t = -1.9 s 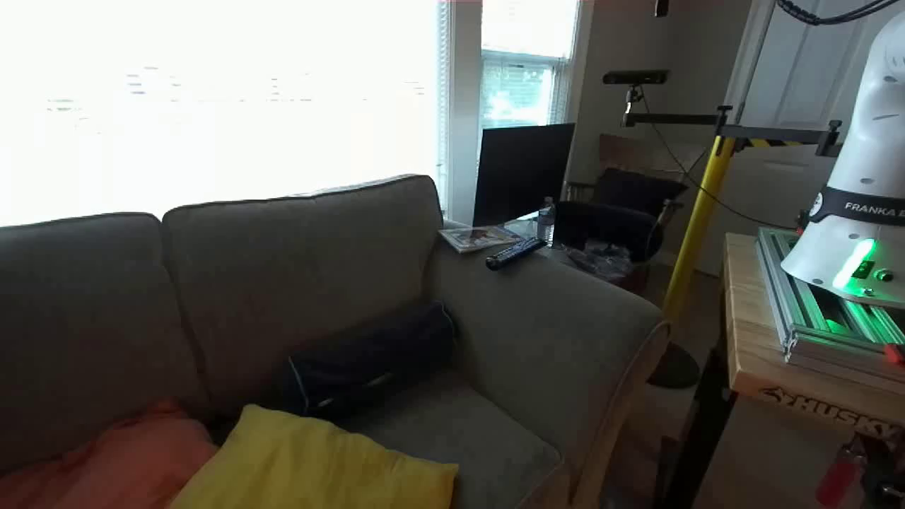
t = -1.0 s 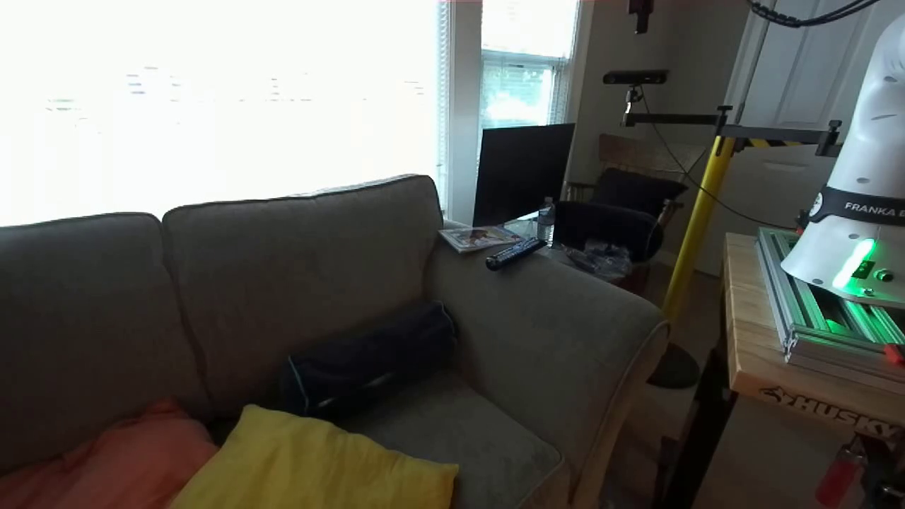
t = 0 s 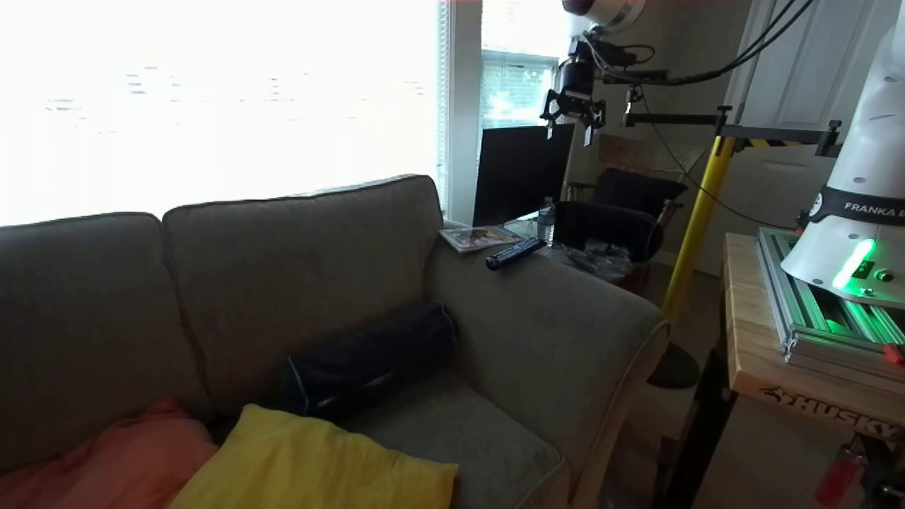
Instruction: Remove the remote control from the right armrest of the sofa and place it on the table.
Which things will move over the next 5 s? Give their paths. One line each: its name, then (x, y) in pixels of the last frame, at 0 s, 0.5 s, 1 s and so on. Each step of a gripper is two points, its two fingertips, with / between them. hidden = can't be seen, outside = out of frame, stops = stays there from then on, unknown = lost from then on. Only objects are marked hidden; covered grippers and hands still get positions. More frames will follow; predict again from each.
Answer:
black remote control: (515, 253) (515, 253) (515, 253) (515, 253) (515, 253) (510, 248) (533, 225) (582, 174) (603, 150) (598, 150) (573, 178)
gripper: (588, 144)/(554, 139) (566, 185)/(530, 178) (539, 216)/(509, 206) (531, 243)/(504, 234) (526, 257)/(500, 250) (516, 259)/(501, 255) (542, 235)/(523, 234) (603, 175)/(582, 179) (616, 138)/(598, 146) (616, 140)/(599, 148) (582, 183)/(564, 189)

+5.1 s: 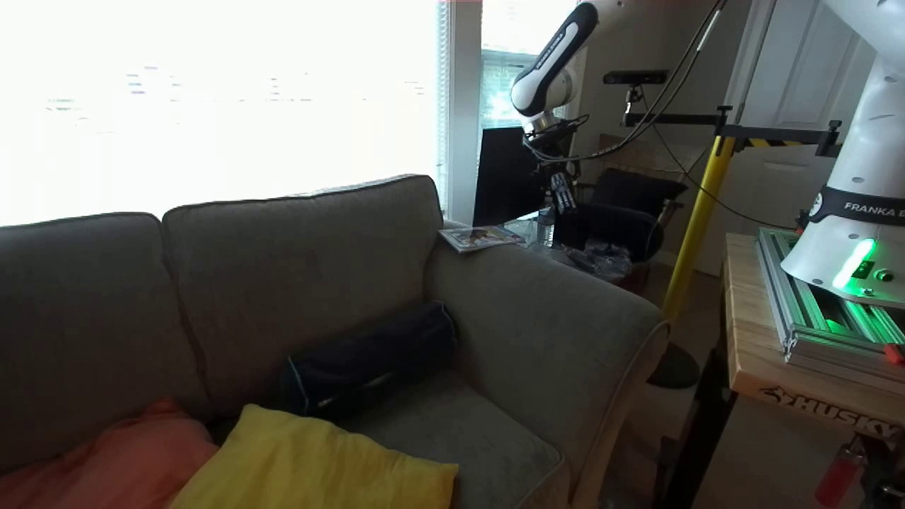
black remote control: (561, 192) (563, 203) (570, 209) (565, 215) (566, 230) (570, 246) (577, 257) (578, 264) hidden hidden hidden
gripper: (574, 193)/(557, 200) (569, 201)/(554, 209) (582, 204)/(568, 213) (575, 208)/(561, 217) (568, 226)/(557, 235) (569, 239)/(560, 248) (579, 253)/(572, 262) (581, 259)/(575, 268) (574, 261)/(568, 269) (575, 262)/(569, 271) (581, 253)/(571, 268)

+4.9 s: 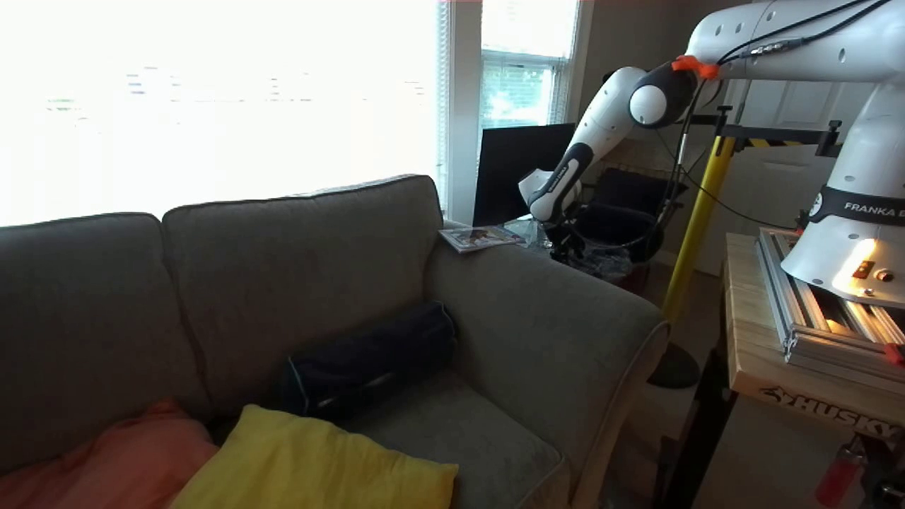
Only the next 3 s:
gripper: (580, 257)/(571, 270) (574, 240)/(561, 256) (552, 226)/(535, 241) (546, 212)/(527, 227) (548, 193)/(527, 207) (557, 181)/(536, 195) (570, 136)/(555, 147)

